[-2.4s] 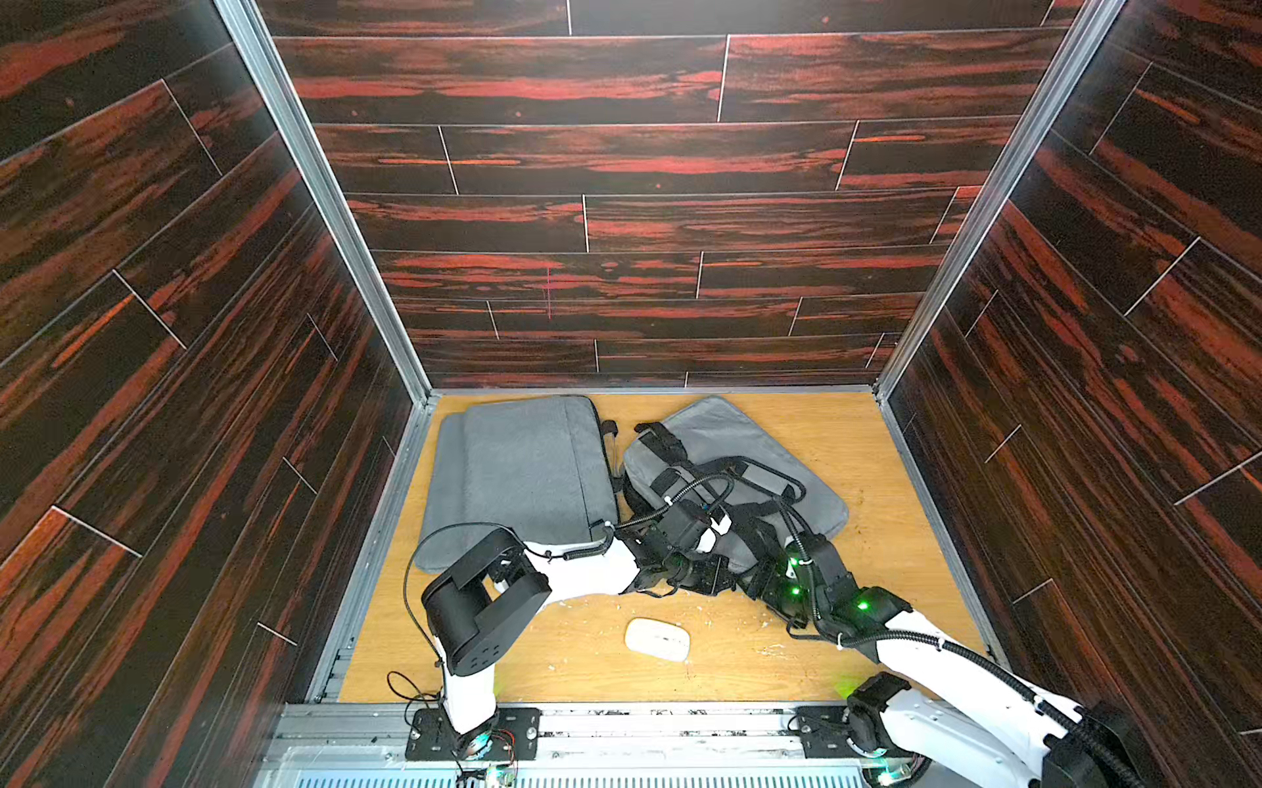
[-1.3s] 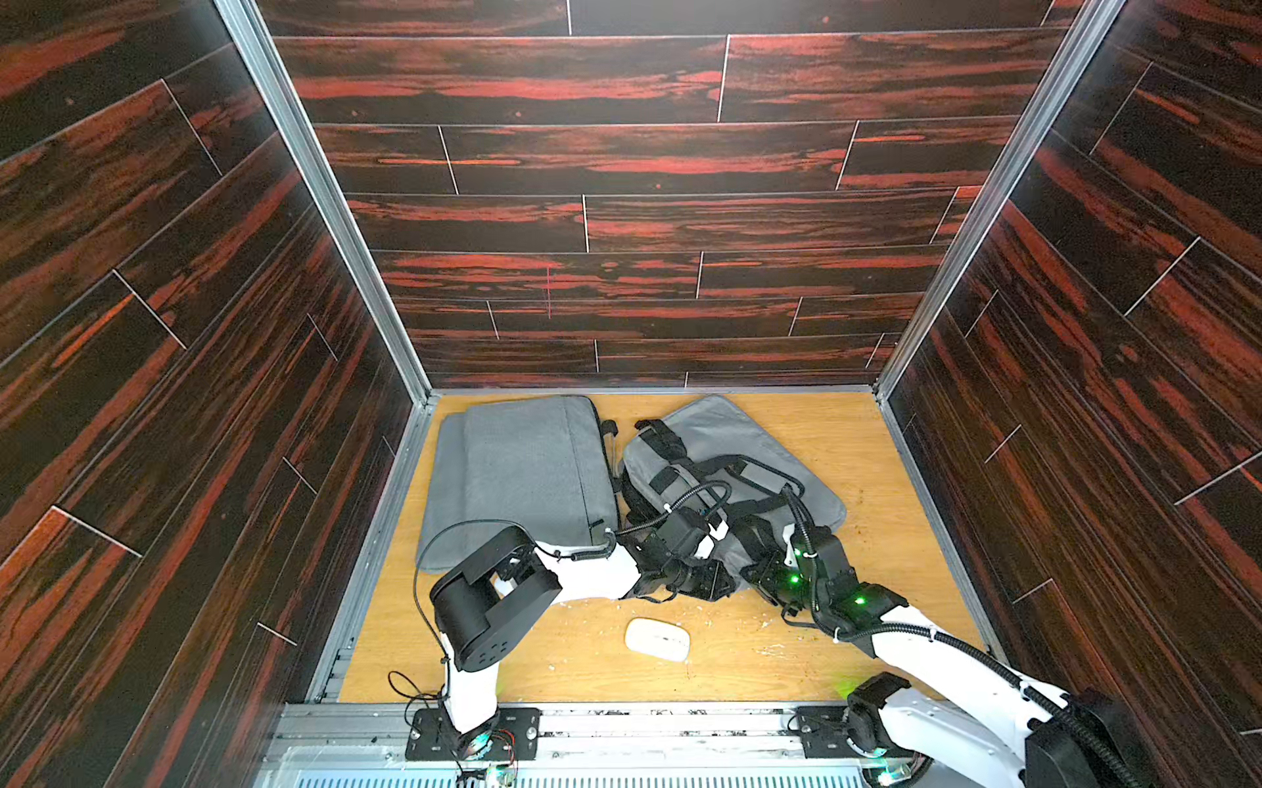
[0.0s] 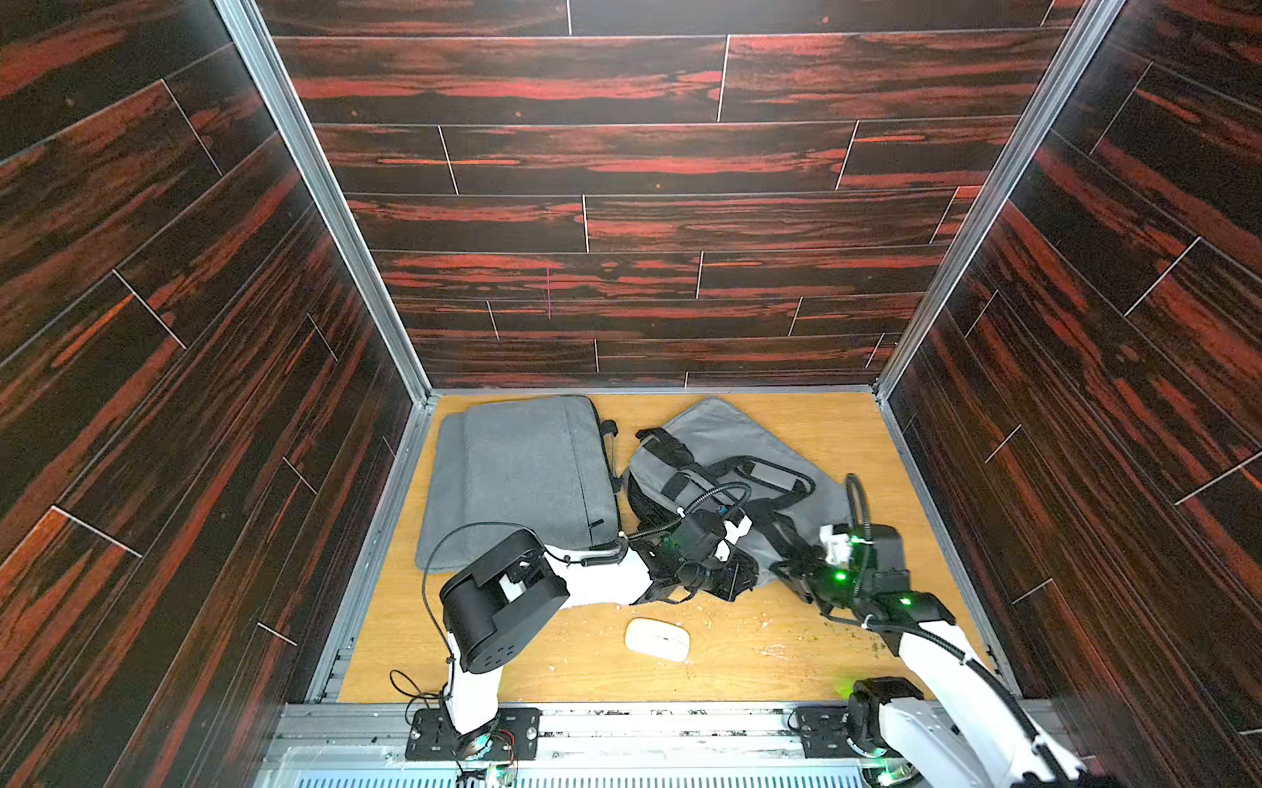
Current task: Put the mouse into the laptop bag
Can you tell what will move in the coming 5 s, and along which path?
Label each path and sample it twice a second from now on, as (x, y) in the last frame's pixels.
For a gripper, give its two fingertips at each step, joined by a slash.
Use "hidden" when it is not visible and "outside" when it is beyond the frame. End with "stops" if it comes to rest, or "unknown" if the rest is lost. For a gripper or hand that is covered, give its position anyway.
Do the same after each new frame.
grey laptop bag with black shoulder strap: (738, 489) (737, 489) (736, 490) (735, 491) (735, 491) (735, 489) (743, 489) (760, 491) (770, 492) stops
robot's left gripper: (748, 575)/(752, 577) (738, 582)/(742, 583) (728, 592)/(751, 599) (732, 590)/(756, 598) (732, 592)/(741, 596) (735, 584)/(746, 590) (733, 588)/(736, 589) (717, 583)/(720, 585) (664, 548)/(665, 549) (700, 559)/(721, 568) (728, 563)/(753, 578)
robot's right gripper: (775, 567)/(776, 568) (788, 561)/(799, 580) (782, 570)/(796, 590) (773, 570)/(781, 578) (773, 568)/(779, 574) (774, 564)/(779, 569) (793, 562)/(794, 563) (810, 563)/(811, 564) (848, 539)/(856, 554) (818, 548)/(847, 576) (807, 580)/(812, 586)

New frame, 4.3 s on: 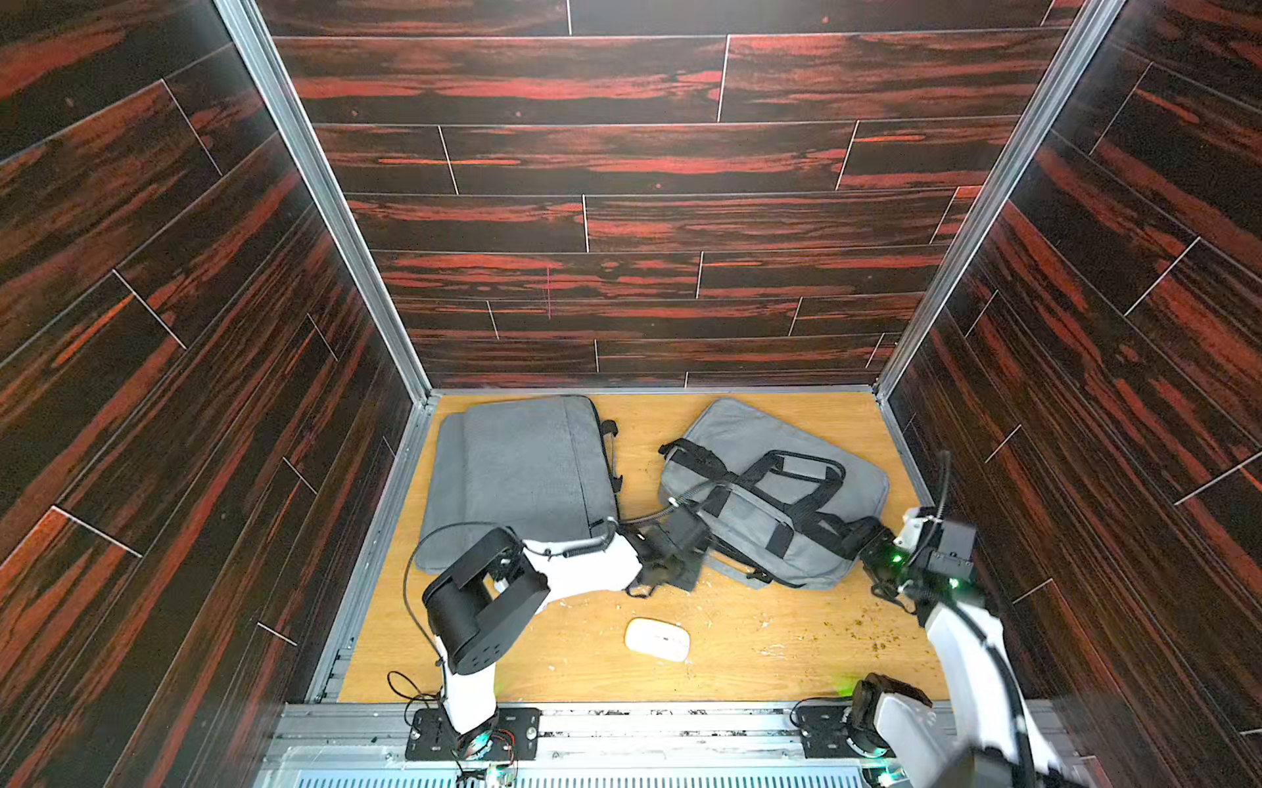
robot's left gripper: (680, 561)/(692, 566) (725, 548)/(749, 561) (732, 573)/(757, 589) (745, 568)/(765, 582) (755, 576)/(756, 577) (701, 541)/(702, 541) (690, 545)/(691, 545) (718, 572)/(719, 572) (706, 580)/(707, 580) (726, 578)/(727, 578) (742, 582)/(743, 583)
robot's right gripper: (842, 529)/(866, 559) (802, 574)/(827, 600) (806, 580)/(806, 580) (805, 578)/(805, 578) (804, 577)/(805, 577) (838, 572)/(839, 572) (840, 519)/(857, 540) (783, 571)/(809, 592) (802, 537)/(824, 563) (778, 539)/(801, 563) (740, 559)/(755, 580)

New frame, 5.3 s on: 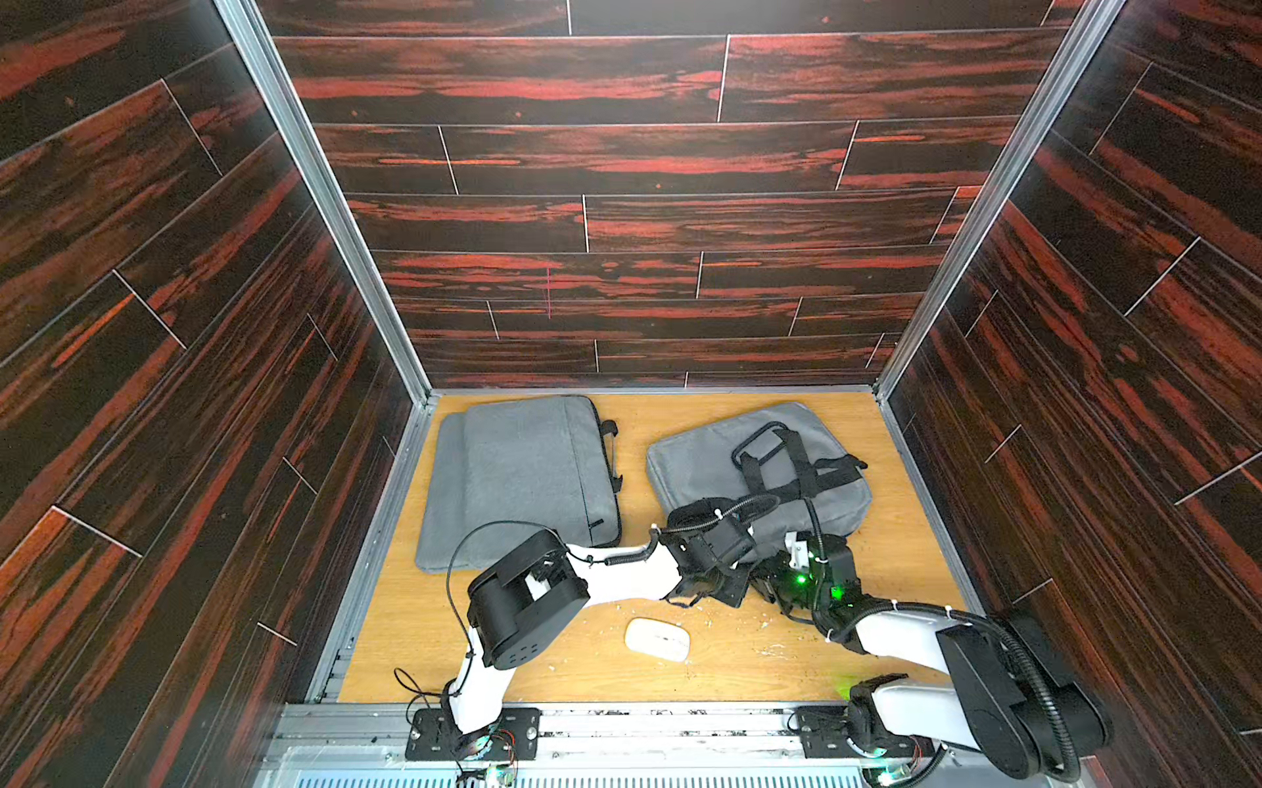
robot's left gripper: (738, 582)/(739, 582) (743, 565)/(744, 565) (694, 554)/(695, 555) (718, 571)/(719, 571) (721, 581)/(721, 581) (695, 556)/(696, 556) (695, 552)/(696, 552) (724, 587)/(725, 587) (731, 583)/(732, 583) (724, 579)/(724, 579) (702, 565)/(717, 570)
robot's right gripper: (740, 567)/(740, 568) (758, 555)/(759, 556) (762, 558)/(775, 576) (744, 546)/(759, 566) (759, 554)/(760, 555) (800, 567)/(800, 568) (808, 554)/(809, 555) (817, 518)/(843, 549) (773, 570)/(798, 594) (778, 568)/(778, 569) (795, 570)/(795, 570)

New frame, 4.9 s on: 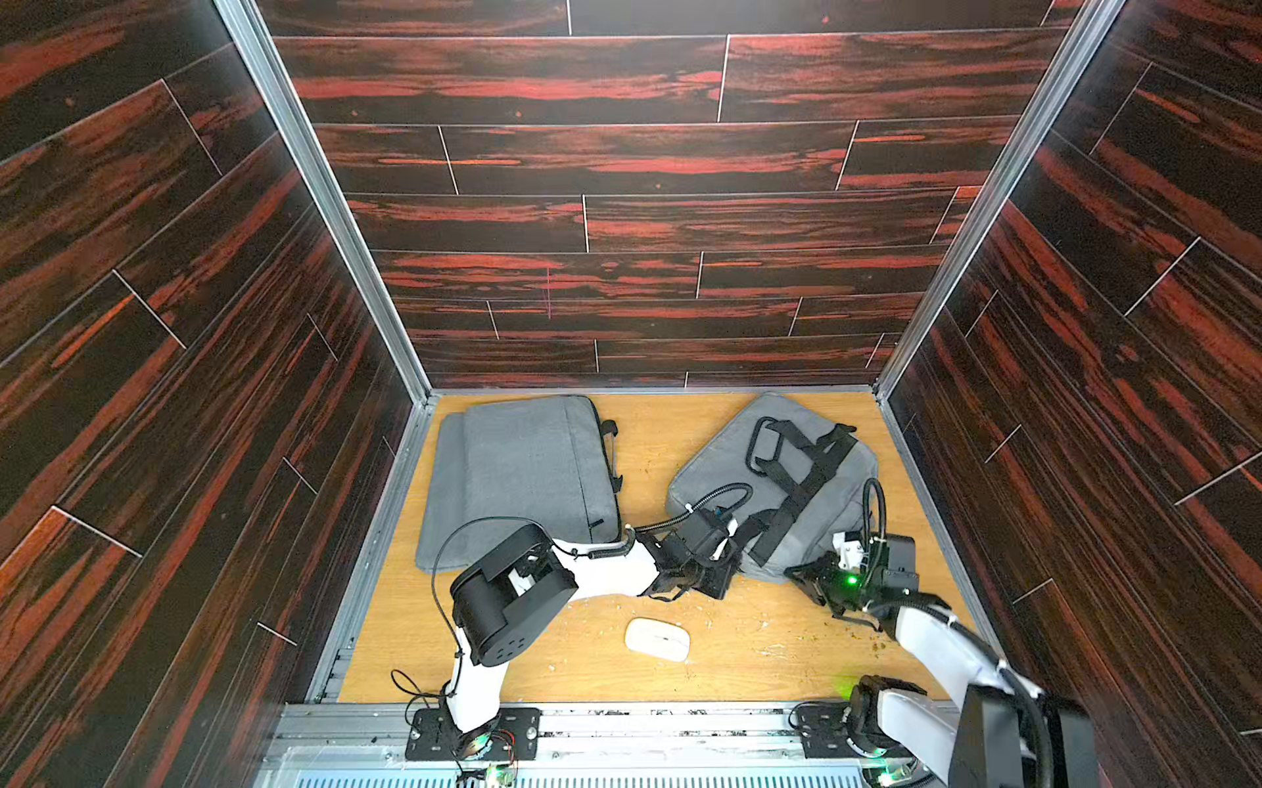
grey laptop bag with black shoulder strap: (777, 485) (789, 483) (795, 481) (827, 479) stops
robot's left gripper: (724, 572)/(727, 573) (674, 506)/(704, 512) (695, 496)/(726, 501) (740, 496)/(771, 499) (752, 518)/(782, 520) (696, 446)/(743, 446) (632, 465)/(682, 466) (508, 493)/(558, 474) (441, 551)/(478, 512) (461, 542)/(494, 506) (486, 512)/(488, 510)
robot's right gripper: (789, 572)/(790, 572) (816, 566)/(817, 567) (871, 535)/(885, 556) (862, 517)/(884, 536) (866, 520)/(889, 538) (793, 462)/(828, 466) (746, 436)/(790, 444) (666, 444)/(682, 444) (619, 489)/(640, 489) (599, 495)/(620, 496) (608, 490)/(609, 490)

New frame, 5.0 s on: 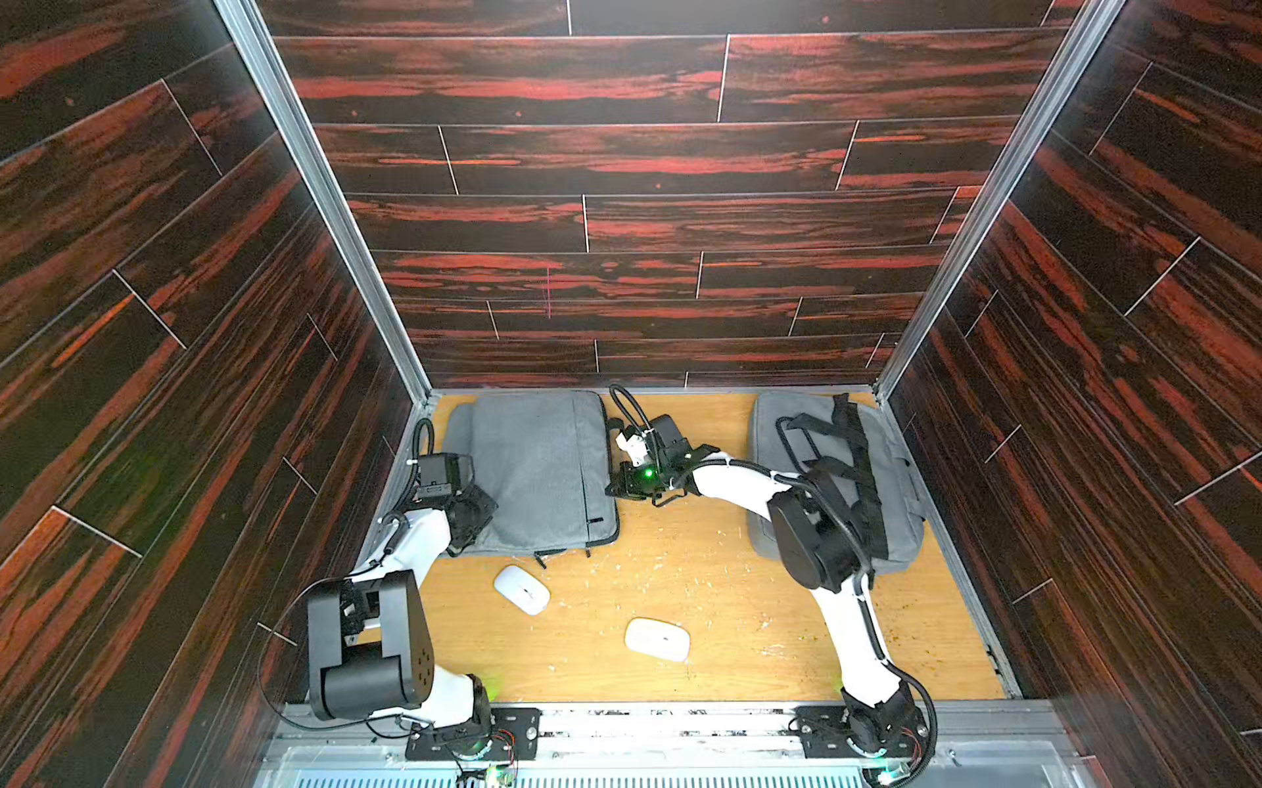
plain grey laptop bag: (542, 471) (560, 471) (637, 443) (686, 470) (695, 476) (697, 474) (701, 473) stops
robot's left gripper: (486, 513)/(488, 511) (500, 511)/(503, 508) (557, 462)/(561, 460) (613, 467)/(616, 466) (596, 459)/(623, 447) (575, 490)/(606, 474) (613, 528)/(643, 513) (635, 518)/(636, 518) (640, 513)/(641, 512) (646, 511)/(648, 510) (649, 508)/(651, 507)
robot's right gripper: (608, 491)/(608, 491) (623, 482)/(624, 482) (681, 472)/(681, 472) (706, 512)/(706, 512) (692, 535)/(719, 535) (650, 598)/(678, 586) (660, 595)/(684, 591) (654, 592)/(675, 589) (652, 568)/(674, 565) (673, 548)/(687, 547) (689, 543)/(689, 543)

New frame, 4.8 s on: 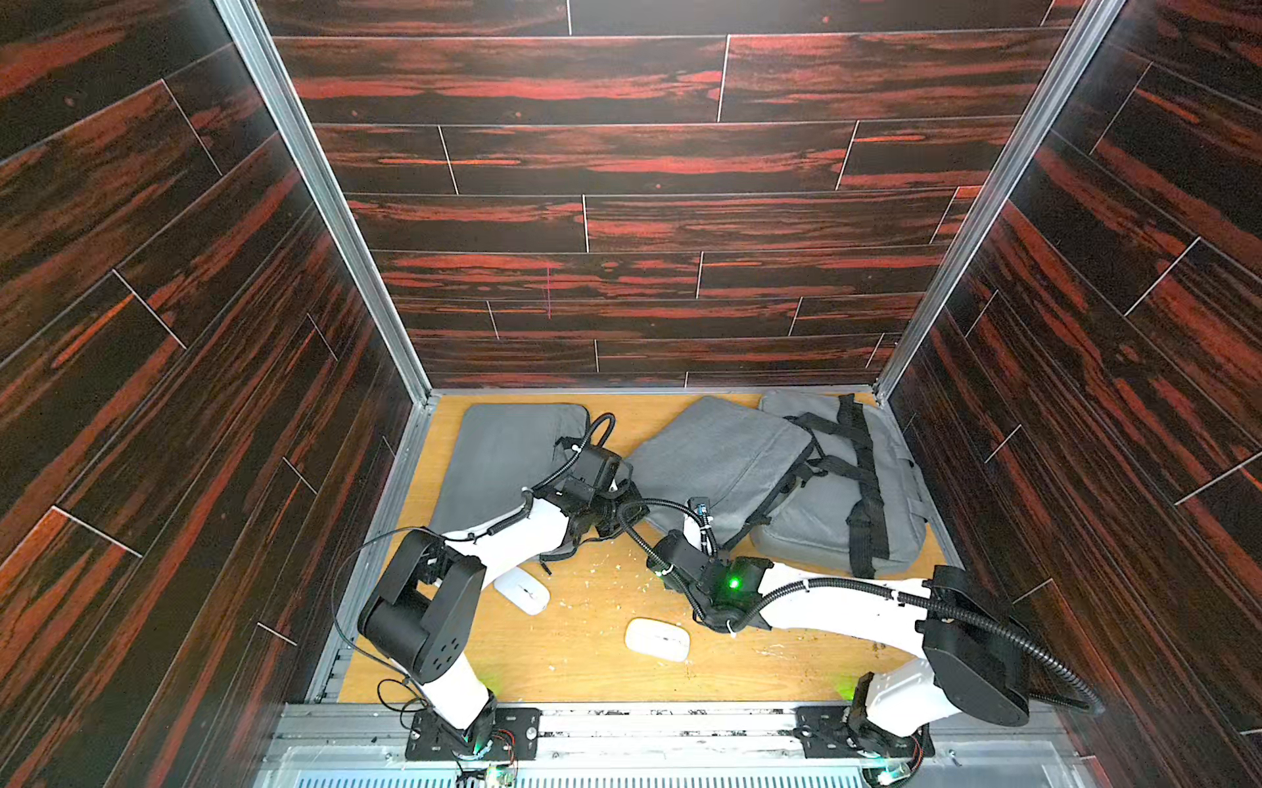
plain grey laptop bag: (714, 475) (697, 472) (680, 469) (659, 467) (631, 467) (603, 467) (597, 467) (600, 469) (605, 474) (610, 478) (612, 481)
robot's left gripper: (648, 509)/(649, 508) (644, 504)/(646, 502) (618, 496)/(620, 495) (585, 487)/(586, 486) (534, 493)/(536, 491) (527, 512)/(553, 491) (579, 548)/(608, 532) (599, 539)/(601, 538) (583, 537)/(585, 536) (568, 546)/(570, 544) (571, 558)/(575, 555)
robot's right gripper: (685, 545)/(689, 545) (690, 548)/(690, 548) (690, 555)/(690, 555) (653, 560)/(653, 560) (617, 555)/(617, 555) (626, 557)/(626, 557) (623, 559)/(623, 559) (636, 549)/(636, 549) (681, 502)/(681, 502) (718, 463)/(718, 463) (717, 461)/(733, 465)

